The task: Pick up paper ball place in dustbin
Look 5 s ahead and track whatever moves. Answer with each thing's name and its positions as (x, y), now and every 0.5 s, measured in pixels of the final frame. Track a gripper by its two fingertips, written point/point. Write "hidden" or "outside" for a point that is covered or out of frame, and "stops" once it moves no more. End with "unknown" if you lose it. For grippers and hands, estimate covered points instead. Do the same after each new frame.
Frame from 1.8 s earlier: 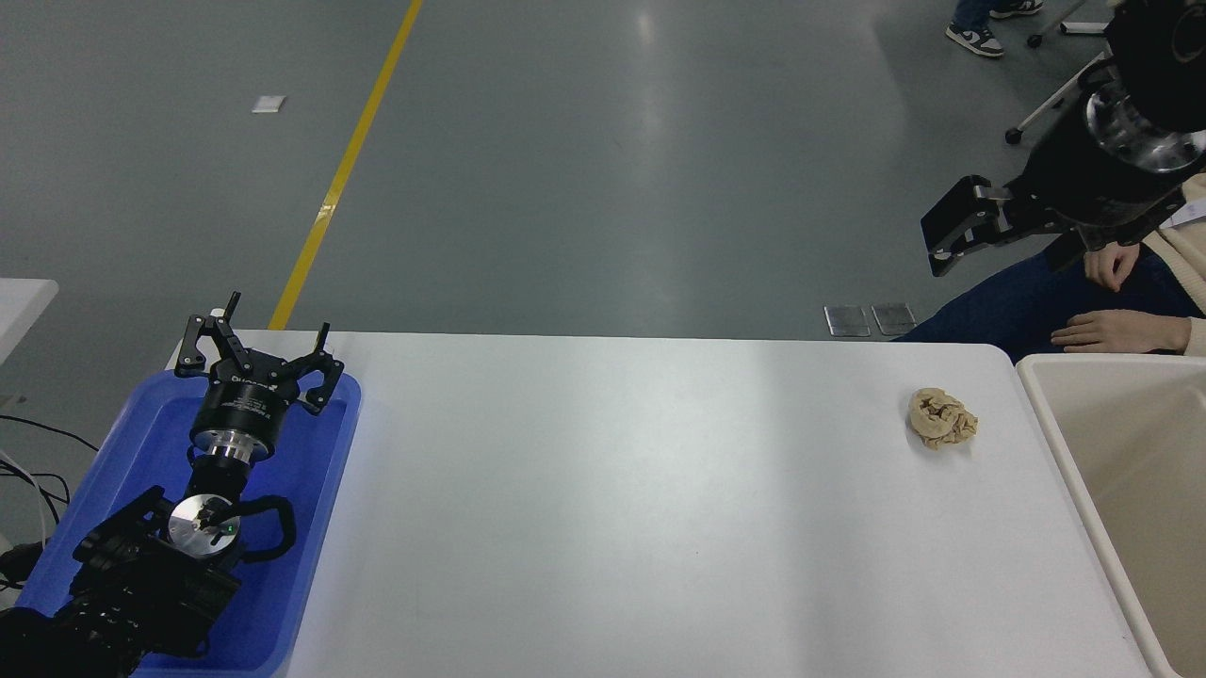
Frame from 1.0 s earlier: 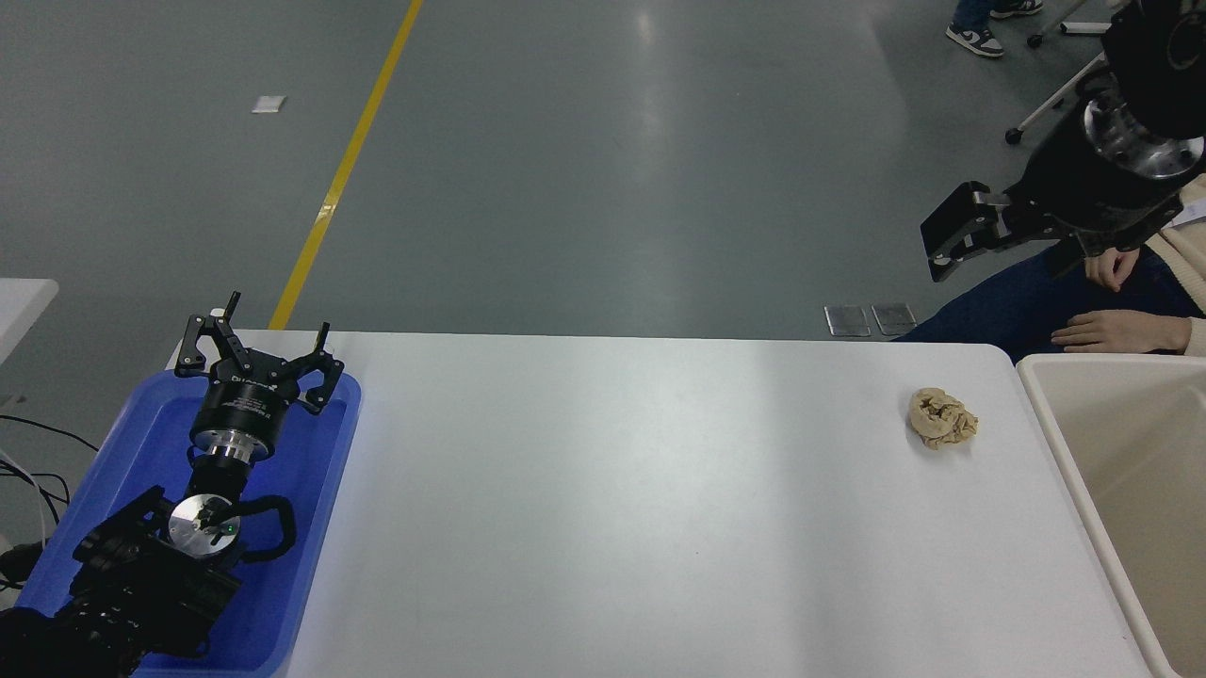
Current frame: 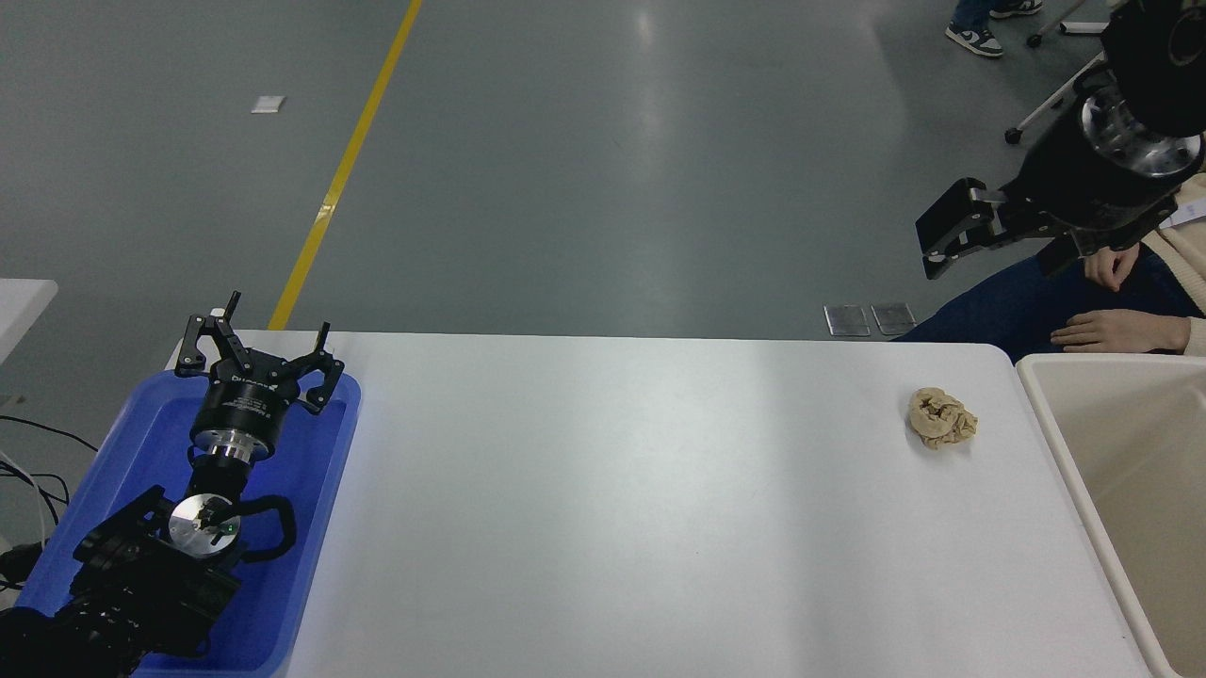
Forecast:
crumpled brown paper ball: (942, 418) (942, 418) (942, 418) (942, 418) (942, 418) (944, 417) (947, 416) (946, 415) (954, 421) (969, 425) (988, 392)
robot's right gripper: (936, 272)/(1042, 270) (912, 355)/(1008, 359) (904, 382)/(986, 387) (904, 386)/(979, 389) (920, 396)/(992, 404) (938, 403)/(978, 408) (947, 424)/(947, 424) (936, 423)/(936, 423) (963, 414)/(963, 414) (969, 439)/(969, 439) (1007, 395)/(1007, 395)

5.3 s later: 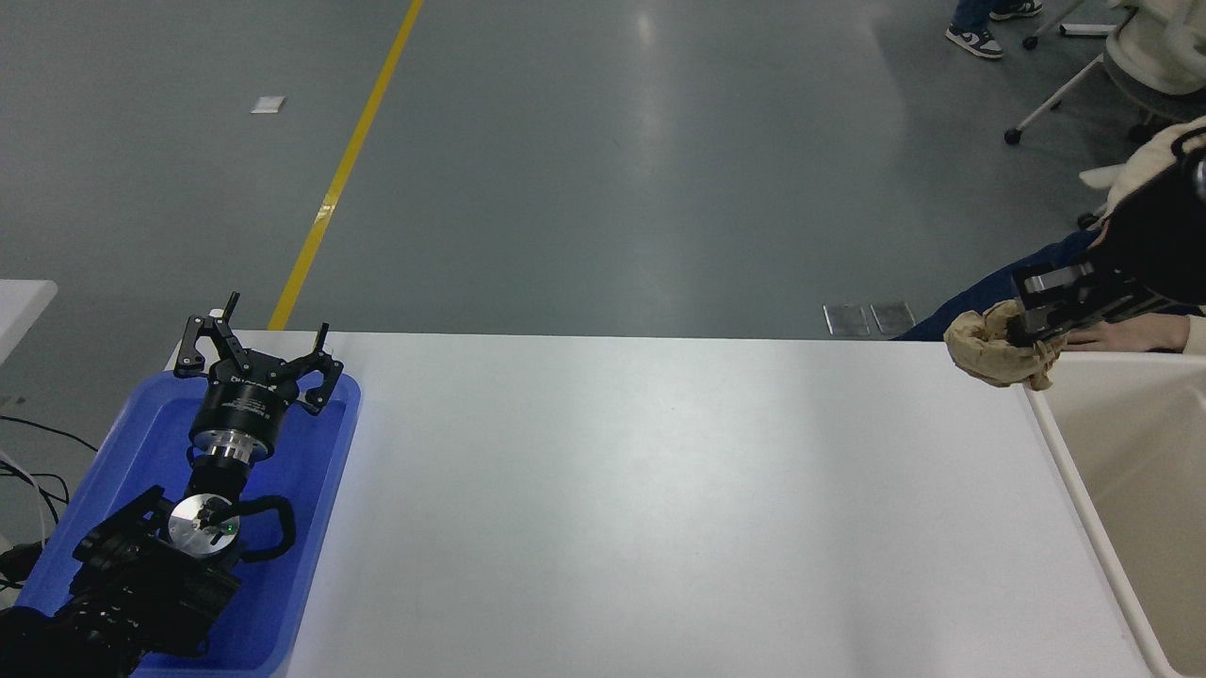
crumpled brown paper ball: (1004, 347) (1072, 322) (1172, 348) hidden hidden hidden hidden hidden hidden hidden hidden
robot's right gripper: (1023, 343)/(1023, 343) (1082, 308)/(1082, 308) outside outside outside outside outside outside (1112, 326)/(1096, 397) (1041, 261)/(985, 319) (985, 294)/(922, 342)

